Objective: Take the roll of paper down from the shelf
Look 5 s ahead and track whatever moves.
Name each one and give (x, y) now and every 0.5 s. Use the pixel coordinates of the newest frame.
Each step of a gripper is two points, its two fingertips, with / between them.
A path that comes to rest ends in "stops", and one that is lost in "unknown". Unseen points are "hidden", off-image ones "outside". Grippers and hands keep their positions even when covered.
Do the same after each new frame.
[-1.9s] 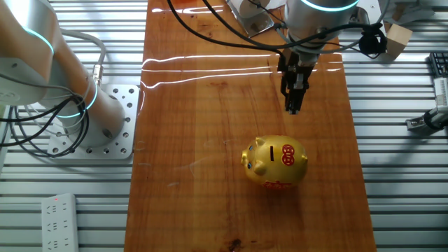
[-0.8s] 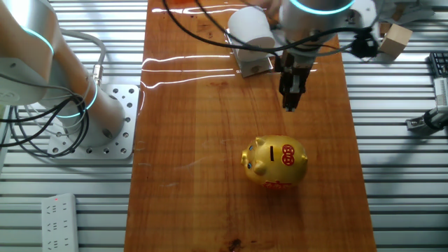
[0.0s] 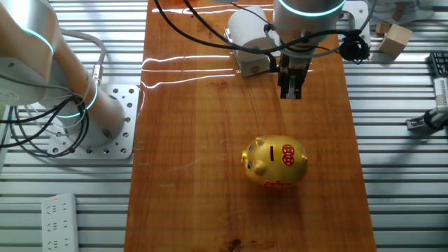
gripper: (285, 92)/(285, 94) (285, 93)/(285, 93) (285, 93)/(285, 93) (285, 93)/(285, 93) (286, 92)/(286, 92) (285, 92)/(285, 92) (286, 93)/(286, 93) (284, 93)/(284, 93) (292, 70)/(292, 70) (301, 53)/(301, 53) (305, 47)/(305, 47)

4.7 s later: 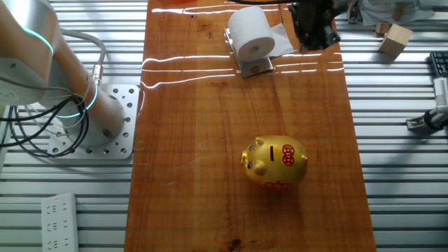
gripper: (304, 49)/(304, 49) (306, 46)/(306, 46) (305, 46)/(305, 46) (305, 46)/(305, 46) (305, 46)/(305, 46) (306, 46)/(306, 46) (301, 50)/(301, 50) (284, 27)/(284, 27) (265, 2)/(265, 2) outside outside

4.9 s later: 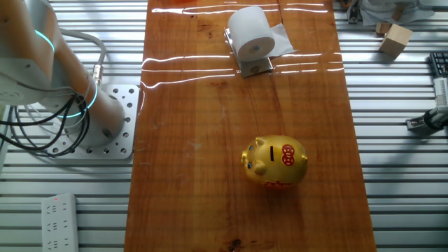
gripper: outside outside outside outside outside (234, 9)/outside (236, 20)/(268, 10) (236, 24)/(268, 15) (236, 24)/(268, 16) (236, 27)/(268, 19) (235, 28)/(267, 20)

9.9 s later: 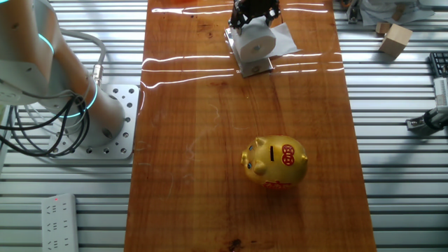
white paper roll: (253, 34) (253, 35) (255, 36) (256, 39) (256, 41) (257, 42) (258, 45) (259, 48) (260, 51) (260, 53) (261, 56)
gripper: (239, 33)/(264, 27) (240, 34)/(265, 27) (241, 35)/(266, 28) (243, 36)/(268, 29) (244, 39)/(268, 31) (244, 41)/(268, 33) (245, 44)/(270, 36) (246, 48)/(270, 39) (247, 50)/(271, 41) (246, 52)/(271, 44) (247, 55)/(273, 46)

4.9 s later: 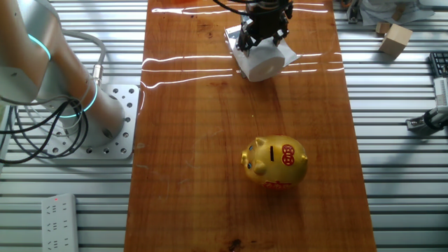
white paper roll: (261, 55) (262, 59) (263, 62) (264, 64) (263, 66) (261, 67) stops
gripper: (247, 54)/(273, 46) (249, 58)/(274, 50) (249, 60)/(275, 52) (251, 63)/(276, 54) (249, 65)/(275, 56) (246, 66)/(273, 57) stops

